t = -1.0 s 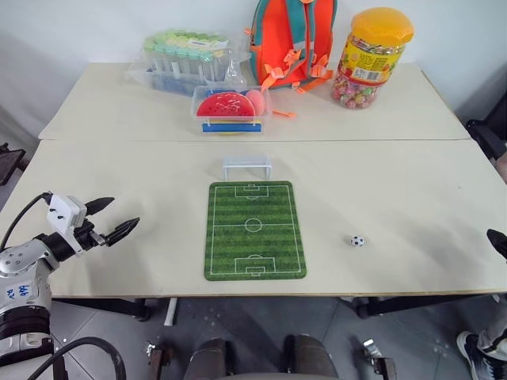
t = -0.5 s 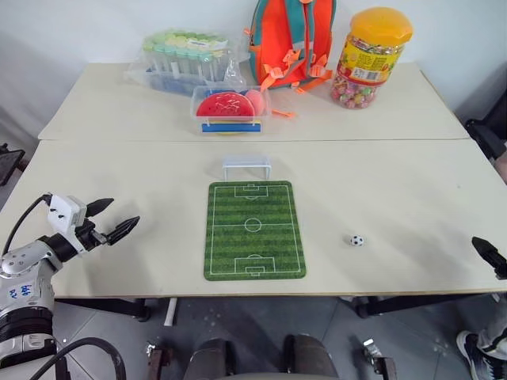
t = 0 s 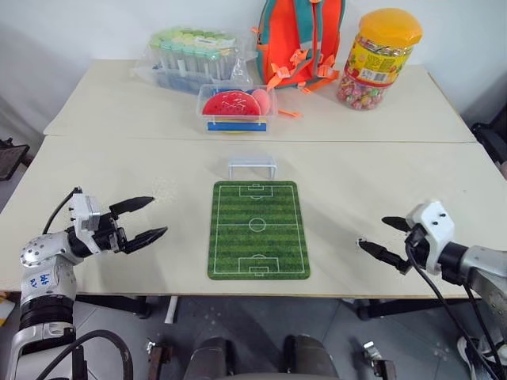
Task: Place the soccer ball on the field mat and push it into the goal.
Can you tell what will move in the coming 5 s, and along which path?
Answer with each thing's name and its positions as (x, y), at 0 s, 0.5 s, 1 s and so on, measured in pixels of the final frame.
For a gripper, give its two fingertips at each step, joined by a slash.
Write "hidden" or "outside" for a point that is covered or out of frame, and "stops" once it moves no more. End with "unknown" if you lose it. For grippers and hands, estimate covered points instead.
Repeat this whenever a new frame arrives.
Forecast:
small black and white soccer ball: (359, 241) (359, 241) (316, 247) (259, 253) (254, 265) (255, 265) (257, 270) (256, 270) (253, 220) (254, 169) (254, 163)
left gripper: (168, 227)/(154, 198) (170, 248)/(161, 215) (171, 254)/(164, 220) (172, 260)/(166, 226) (161, 277)/(156, 238) (160, 279)/(155, 240) (166, 271)/(159, 232) (162, 271)/(155, 232) (162, 264)/(155, 224) (168, 240)/(157, 206) (159, 225)/(144, 197)
right gripper: (358, 241)/(381, 219) (349, 252)/(364, 228) (307, 254)/(314, 237) (254, 260)/(253, 246) (250, 273)/(249, 258) (249, 283)/(245, 253) (247, 264)/(244, 239) (249, 287)/(250, 283) (257, 217)/(258, 214) (316, 188)/(321, 175) (362, 240)/(373, 211)

